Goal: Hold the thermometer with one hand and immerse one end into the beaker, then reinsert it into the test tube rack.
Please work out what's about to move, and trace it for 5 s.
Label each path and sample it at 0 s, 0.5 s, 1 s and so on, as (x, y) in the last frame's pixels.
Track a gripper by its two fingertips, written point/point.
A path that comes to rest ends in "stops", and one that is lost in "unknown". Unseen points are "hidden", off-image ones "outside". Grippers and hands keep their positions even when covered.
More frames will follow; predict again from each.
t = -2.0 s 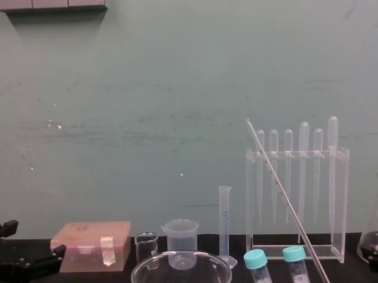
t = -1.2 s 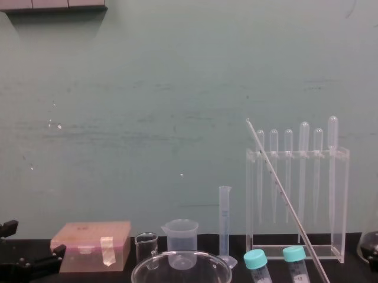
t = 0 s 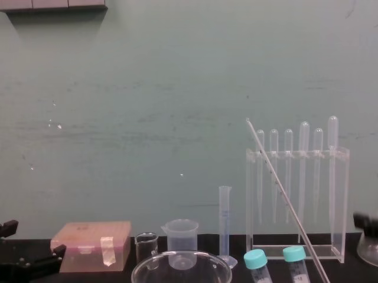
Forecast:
glass thermometer with red bulb: (292, 210) (292, 210) (292, 210) (292, 210) (292, 210) (292, 210) (292, 209) (305, 187) (315, 147) (314, 104) (271, 53)
right gripper: (366, 229)/(356, 220) (308, 182)/(325, 177) (259, 171)/(290, 166) (241, 176)/(274, 169) (243, 175)/(270, 168) (252, 173)/(264, 170) (257, 172)/(261, 170) (270, 134)/(274, 133) (288, 80)/(292, 80) (303, 37)/(307, 38) outside

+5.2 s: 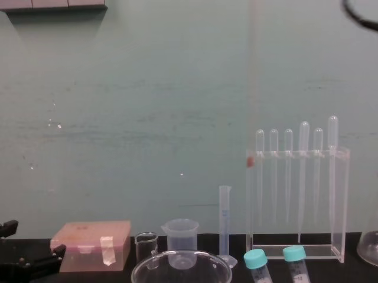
glass thermometer with red bulb: (253, 32) (197, 88) (164, 142) (164, 178) (166, 184) (168, 186) (167, 185) (168, 188) stops
right gripper: outside outside (135, 62)/(139, 63) (135, 119)/(140, 119) (138, 129)/(142, 129) (140, 131)/(144, 130) (139, 130)/(144, 130) (141, 134)/(146, 133) stops

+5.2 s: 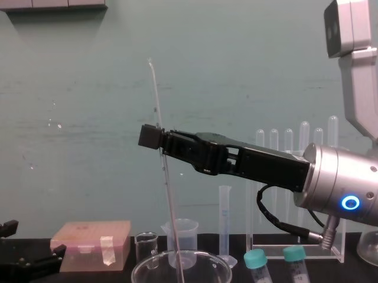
glass thermometer with red bulb: (168, 189) (169, 189) (169, 189) (169, 189) (168, 189) (167, 189) (170, 169) (187, 79) (224, 3) (327, 62) (335, 131)
right gripper: (142, 135)/(146, 134) (143, 135)/(147, 134) (143, 134)/(147, 134) (142, 135)/(146, 134) (141, 135)/(145, 135) (141, 135)/(145, 135) (145, 108)/(149, 108) (159, 9)/(163, 11) outside outside (313, 47)/(316, 48)

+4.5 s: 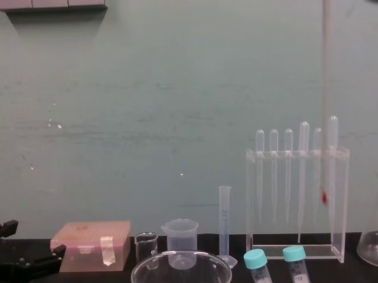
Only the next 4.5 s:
glass thermometer with red bulb: (327, 62) (335, 131) (331, 155) (328, 175) (325, 186) (320, 191) (308, 199) (297, 206) (293, 209) (293, 209)
right gripper: outside (313, 47)/(316, 48) (308, 85)/(311, 86) (303, 117)/(307, 117) (299, 135)/(303, 134) (294, 145)/(297, 144) (289, 145)/(298, 143) (284, 145)/(299, 141) (309, 156)/(321, 152) (356, 175)/(356, 172)

